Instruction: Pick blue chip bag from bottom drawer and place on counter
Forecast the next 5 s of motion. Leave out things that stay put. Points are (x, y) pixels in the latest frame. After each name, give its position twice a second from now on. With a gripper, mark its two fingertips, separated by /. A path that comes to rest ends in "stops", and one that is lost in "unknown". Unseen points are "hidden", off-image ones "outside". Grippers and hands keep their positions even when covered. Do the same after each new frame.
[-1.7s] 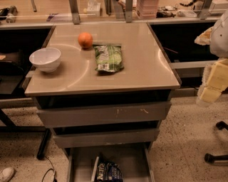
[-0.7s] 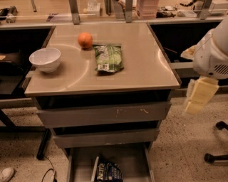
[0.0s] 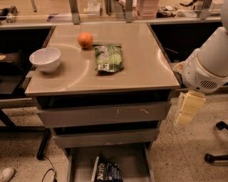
robot gripper with yellow fingers: (178, 126)/(173, 69) (160, 153)/(158, 94) (149, 172)/(149, 113) (143, 181)/(144, 124) (139, 181)/(141, 134) (135, 181)/(138, 145) (134, 181)/(137, 151) (128, 181)/(134, 149) (125, 181)/(133, 146) (124, 181)/(131, 148) (122, 181)/(129, 151)

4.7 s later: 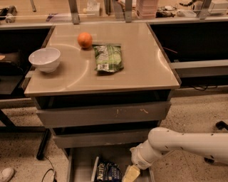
robot gripper with yellow fingers: (123, 181)/(130, 149) (121, 181)/(129, 152) (119, 181)/(127, 155) (116, 181)/(125, 156) (113, 181)/(123, 156) (109, 181)/(121, 155) (107, 181)/(118, 156) (106, 181)/(116, 158) (104, 181)/(114, 160) (103, 181)/(113, 162) (103, 181)/(112, 163)

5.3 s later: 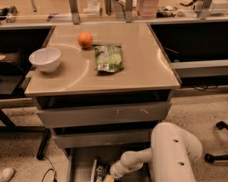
blue chip bag: (107, 176) (106, 179) (106, 181) (107, 180) (110, 177) (117, 178) (123, 179) (124, 179) (129, 180) (135, 174) (139, 166)
robot gripper with yellow fingers: (102, 181)/(110, 167) (103, 180)/(107, 172) (103, 180)/(106, 174) (104, 178)/(107, 173) (108, 175)/(111, 170) (114, 177)/(117, 172) (120, 178)/(123, 173) (121, 178)/(125, 174) (126, 178)/(129, 174) (132, 173)/(136, 168) (136, 166)/(141, 161)

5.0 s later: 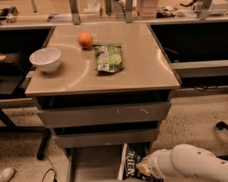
blue chip bag: (139, 166) (142, 162) (144, 159) (151, 148) (154, 140) (156, 123) (157, 106) (158, 83) (157, 65) (155, 52) (152, 49)
robot gripper with yellow fingers: (136, 166)/(141, 161) (139, 162)/(143, 157) (141, 158)/(146, 153) (147, 147)/(153, 142) (151, 138)/(157, 133) (152, 121)/(159, 116) (154, 105)/(161, 98) (154, 82)/(161, 76) (153, 63)/(160, 57) (152, 49)/(158, 44) (149, 46)/(155, 41)

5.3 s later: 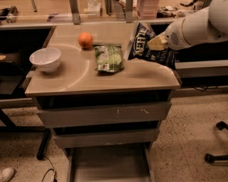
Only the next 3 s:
blue chip bag: (150, 47) (148, 52) (145, 58) (145, 60) stops
robot gripper with yellow fingers: (147, 43)/(154, 38) (145, 49)/(151, 44) (144, 54)/(149, 49) (143, 56)/(149, 51) (140, 59)/(148, 50) (136, 62)/(147, 47) (132, 65)/(146, 44)

